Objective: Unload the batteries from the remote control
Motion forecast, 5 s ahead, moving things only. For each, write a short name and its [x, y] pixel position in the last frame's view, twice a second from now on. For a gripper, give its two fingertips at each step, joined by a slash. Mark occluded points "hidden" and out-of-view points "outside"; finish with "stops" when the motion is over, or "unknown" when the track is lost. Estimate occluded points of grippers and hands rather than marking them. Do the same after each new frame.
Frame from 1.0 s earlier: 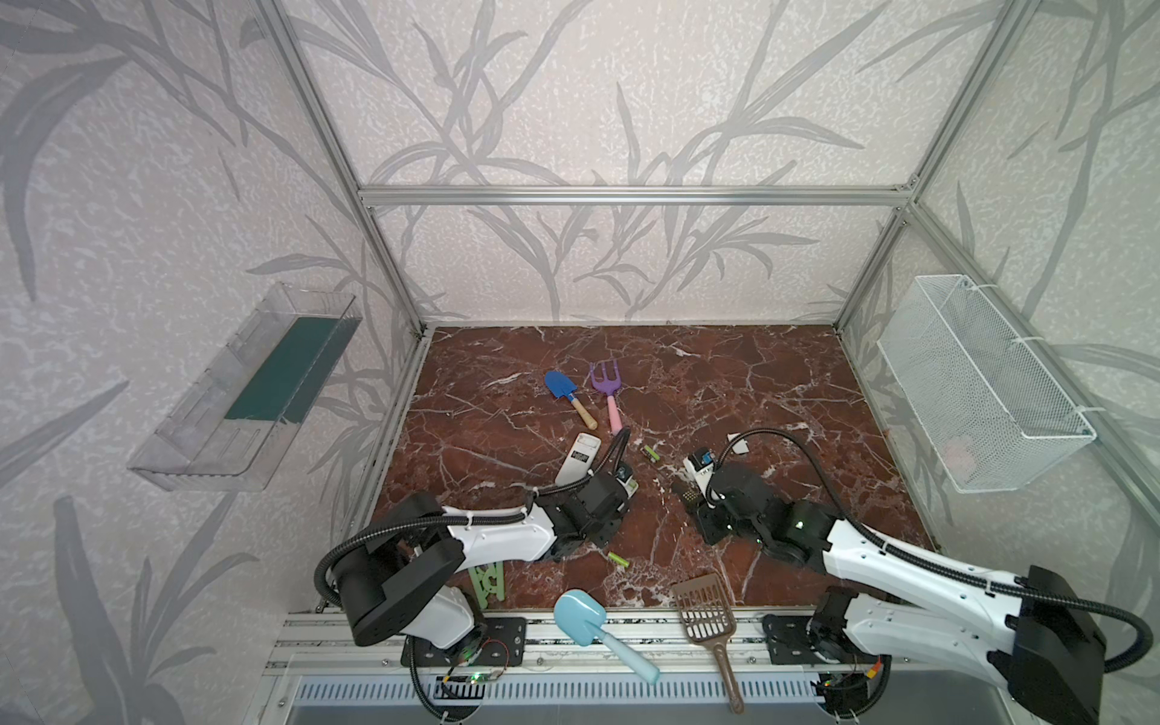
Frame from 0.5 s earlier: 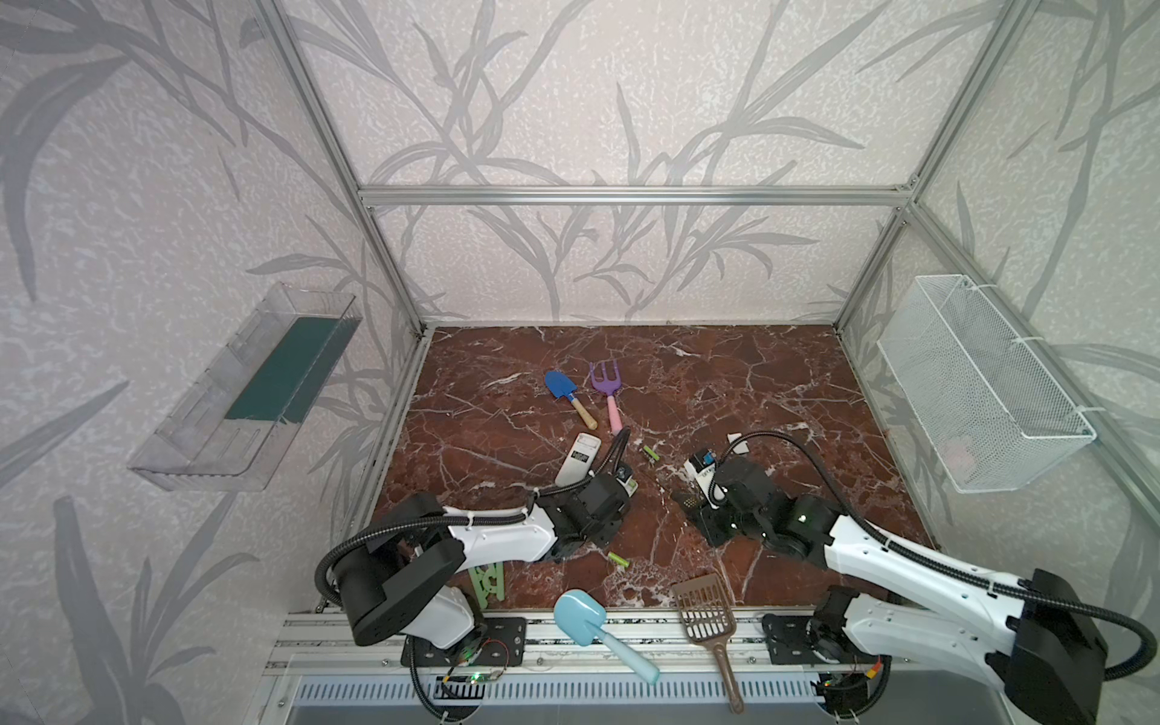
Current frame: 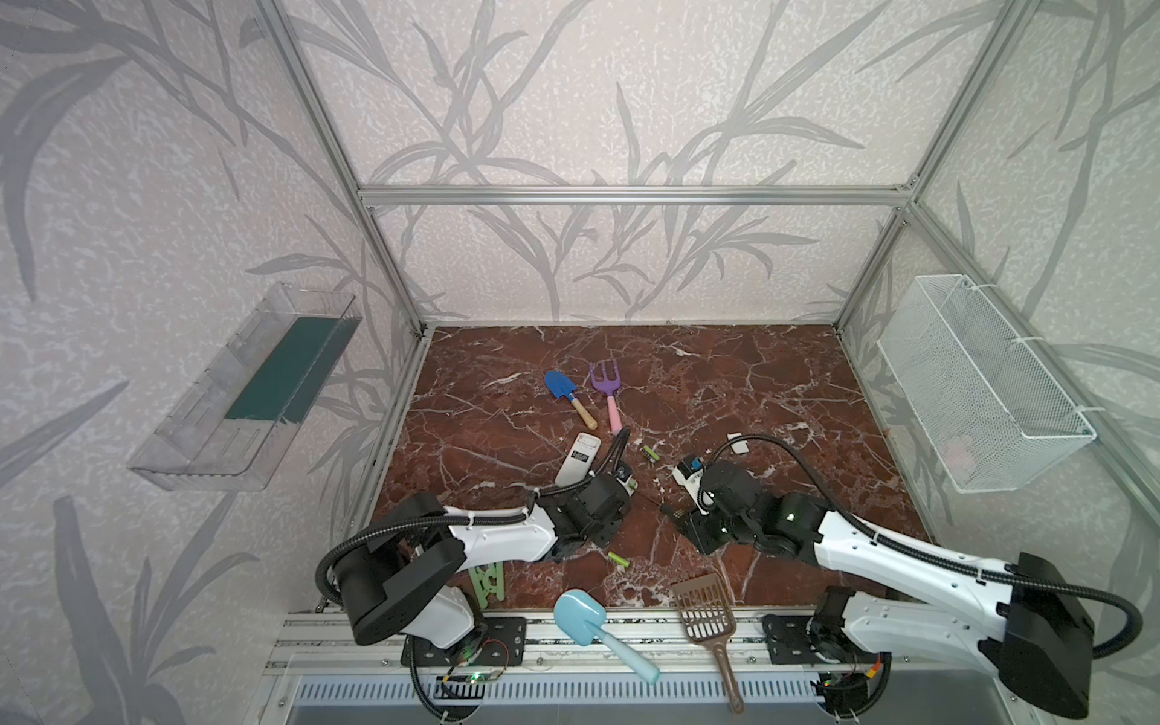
black and yellow screwdriver: [674, 515] [662, 509] [651, 506] [645, 500] [639, 495] [636, 491] [636, 491] [643, 494] [669, 501] [694, 495] [695, 484]
robot's left gripper: [598, 502]/[615, 516] [598, 503]/[616, 516] [599, 504]/[617, 517] [600, 504]/[618, 516] [599, 505]/[617, 517] [599, 505]/[617, 516] [598, 504]/[617, 515] [598, 505]/[617, 516] [595, 503]/[615, 515] [583, 499]/[619, 519] [587, 481]/[626, 503]
robot's right gripper: [678, 526]/[686, 521] [669, 523]/[678, 517] [659, 526]/[669, 520] [658, 530]/[667, 524] [655, 528]/[665, 521] [655, 526]/[664, 519] [653, 525]/[662, 518] [657, 522]/[666, 516] [673, 506]/[683, 500] [693, 503]/[703, 499] [703, 493]/[713, 491]

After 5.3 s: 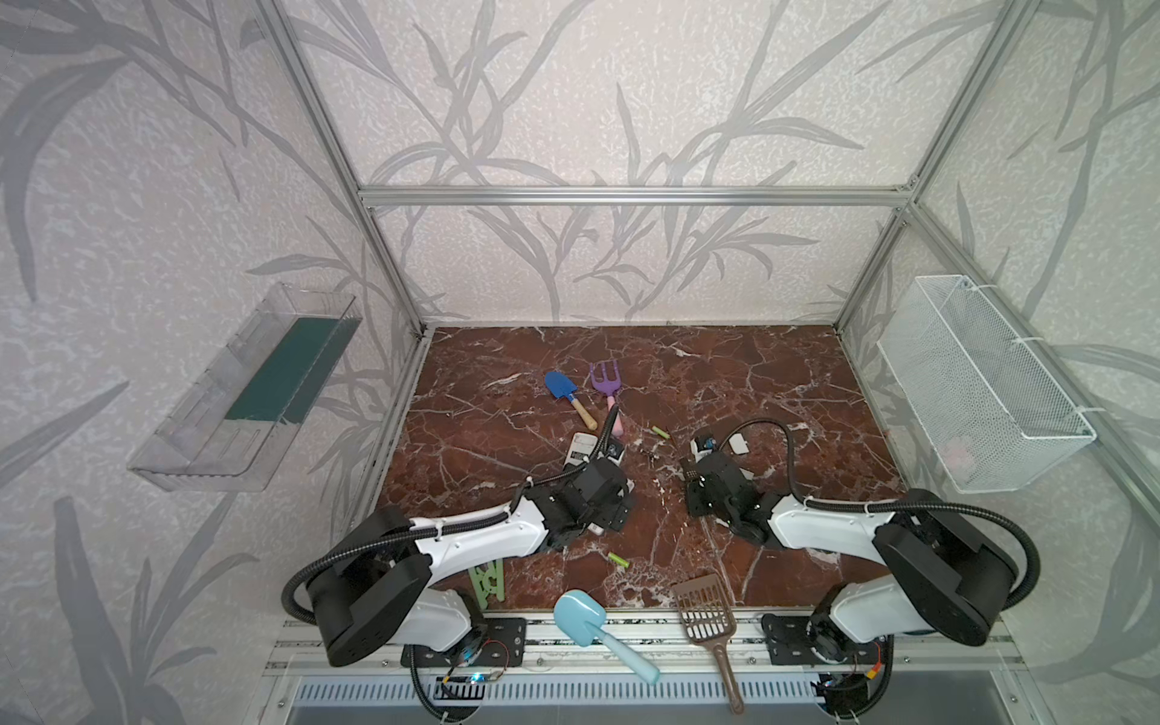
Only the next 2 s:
robot's left gripper: [585, 476]/[625, 498] [580, 459]/[622, 478] [541, 430]/[587, 438] [458, 427]/[507, 421] [452, 442]/[497, 433]
robot's right gripper: [686, 485]/[696, 483] [672, 487]/[694, 482] [680, 466]/[720, 457] [749, 441]/[793, 436] [740, 435]/[781, 428]

